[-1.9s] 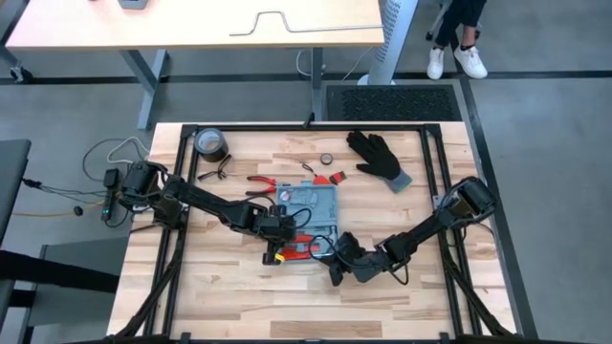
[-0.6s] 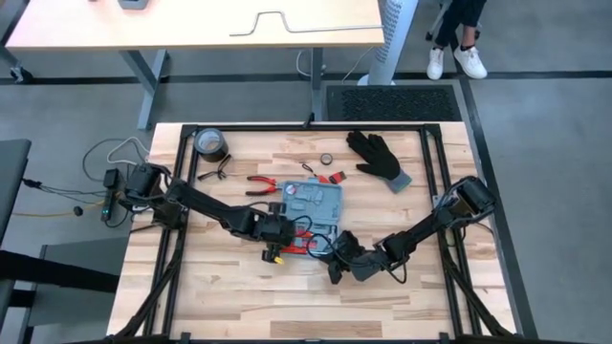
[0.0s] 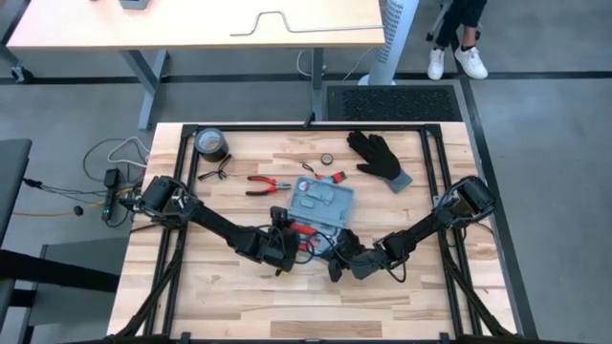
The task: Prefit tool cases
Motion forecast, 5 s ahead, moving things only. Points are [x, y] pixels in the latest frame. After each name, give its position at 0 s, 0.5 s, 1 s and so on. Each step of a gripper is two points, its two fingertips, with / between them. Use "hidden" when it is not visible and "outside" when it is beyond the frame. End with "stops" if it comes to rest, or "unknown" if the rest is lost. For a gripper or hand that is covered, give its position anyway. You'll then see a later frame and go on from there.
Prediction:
blue-grey plastic tool case: [315, 217] [313, 211] [312, 206] stops
red-handled hammer: [310, 232] [312, 226] [314, 220] stops
red-handled screwdriver: [304, 247] [309, 242] [315, 236] stops
right gripper: [318, 256]/[320, 252] [320, 257]/[322, 253] [322, 258]/[325, 254] [321, 255]/[324, 251] [316, 250]/[319, 247] [312, 260]/[315, 256] [311, 259]/[314, 255] [312, 254]/[314, 250] [314, 249]/[317, 245] [317, 244]/[320, 239] [321, 238]/[324, 233]

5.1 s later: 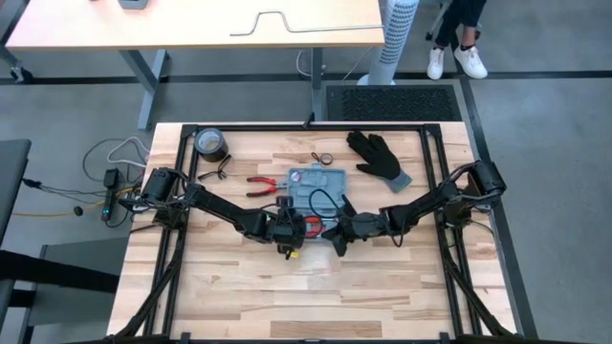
red-handled hammer: [318, 220] [320, 219] [320, 218] [320, 218] [320, 217] [320, 217] [320, 212] [319, 216] [315, 195] [262, 181] [247, 178]
left gripper: [300, 224]/[300, 215] [302, 222]/[302, 213] [302, 220]/[304, 211] [303, 218]/[305, 209] [304, 216]/[306, 207] [304, 216]/[306, 208] [304, 218]/[303, 209] [302, 222]/[301, 213] [295, 204]/[293, 197] [251, 193]/[246, 188] [239, 191]/[233, 185]
right gripper: [321, 237]/[324, 232] [321, 230]/[323, 225] [318, 230]/[321, 225] [316, 235]/[319, 229] [316, 236]/[319, 230] [316, 238]/[319, 232] [318, 258]/[321, 254] [324, 253]/[326, 249] [334, 245]/[337, 241] stops

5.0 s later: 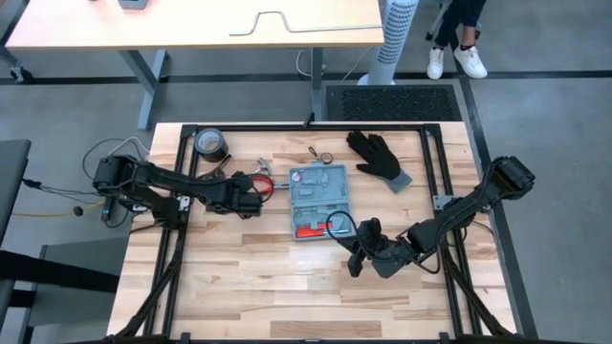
red and black pliers: [268, 186] [268, 186] [266, 187] [265, 187] [265, 200] stops
left gripper: [239, 191]/[233, 185] [242, 192]/[232, 183] [253, 191]/[245, 184] [264, 190]/[257, 186] [265, 202]/[258, 198] [278, 214]/[273, 208] [290, 225]/[288, 218] [295, 231]/[295, 223] stops
right gripper: [337, 243]/[339, 239] [337, 240]/[339, 236] [337, 235]/[339, 231] [337, 230]/[339, 226] [338, 235]/[340, 231] [332, 233]/[334, 228] [326, 231]/[328, 226] [327, 234]/[330, 226] [334, 236]/[335, 222] [335, 238]/[336, 218] [332, 241]/[334, 217]

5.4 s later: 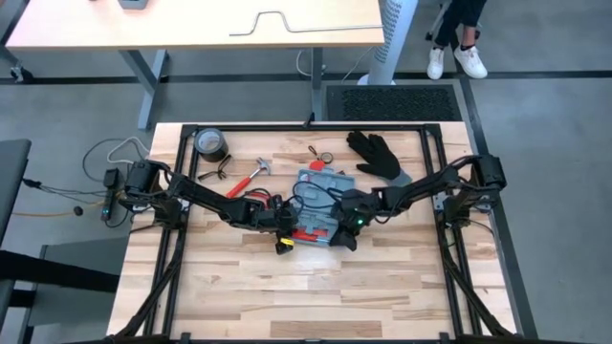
left gripper: [293, 233]/[293, 225] [293, 234]/[293, 225] [297, 238]/[298, 229] [303, 252]/[304, 237] [306, 262]/[305, 240] [302, 260]/[301, 238] [298, 256]/[298, 234] [296, 254]/[297, 232] [297, 253]/[296, 231] [299, 254]/[294, 231] [302, 251]/[294, 228]

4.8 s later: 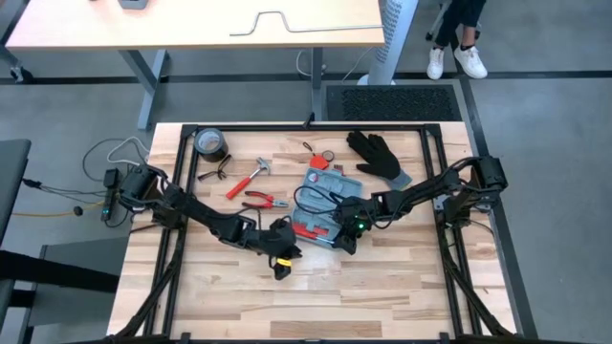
blue-grey plastic tool case: [326, 209] [326, 209] [331, 210] [334, 214] [326, 214] [318, 215] [310, 215] [310, 214] [308, 211] stops
red-handled screwdriver: [313, 237] [313, 237] [316, 237] [314, 238] [310, 241] [305, 244] [301, 247] [305, 244] [304, 241] stops
red and black pliers: [265, 201] [265, 201] [265, 201] [265, 201] [261, 202] [257, 203] stops
left gripper: [300, 255]/[293, 231] [305, 247]/[295, 225] [311, 243]/[308, 226] [310, 241]/[311, 228] [310, 241]/[312, 229] [311, 241]/[313, 230] [312, 241]/[314, 231] [294, 246]/[295, 235] [290, 245]/[291, 236] stops

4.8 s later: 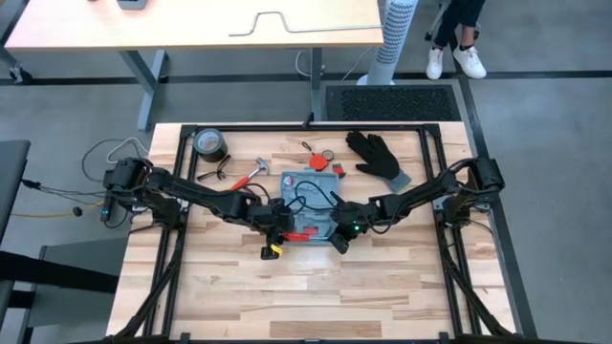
blue-grey plastic tool case: [310, 208] [310, 209] [310, 210] [303, 221] [302, 223] [302, 223] [302, 223] [302, 223] [299, 223] [319, 228] [322, 228]
red-handled screwdriver: [307, 238] [305, 239] [306, 239] [302, 235] [290, 211] [281, 191] [278, 182] stops
left gripper: [288, 241]/[289, 232] [287, 243]/[288, 234] [288, 242]/[289, 233] [284, 237]/[285, 229] [273, 216]/[272, 209] [267, 199]/[264, 192] [262, 190]/[260, 180] [266, 223]/[265, 207] [280, 248]/[281, 235] [291, 243]/[289, 230] [291, 241]/[289, 229]
right gripper: [329, 240]/[332, 217] [328, 240]/[332, 217] [328, 241]/[332, 218] [331, 239]/[336, 215] [331, 239]/[337, 215] [332, 242]/[338, 218] [332, 244]/[338, 220] [333, 242]/[338, 219] [331, 233]/[336, 211] [339, 256]/[342, 232] [337, 242]/[341, 219]

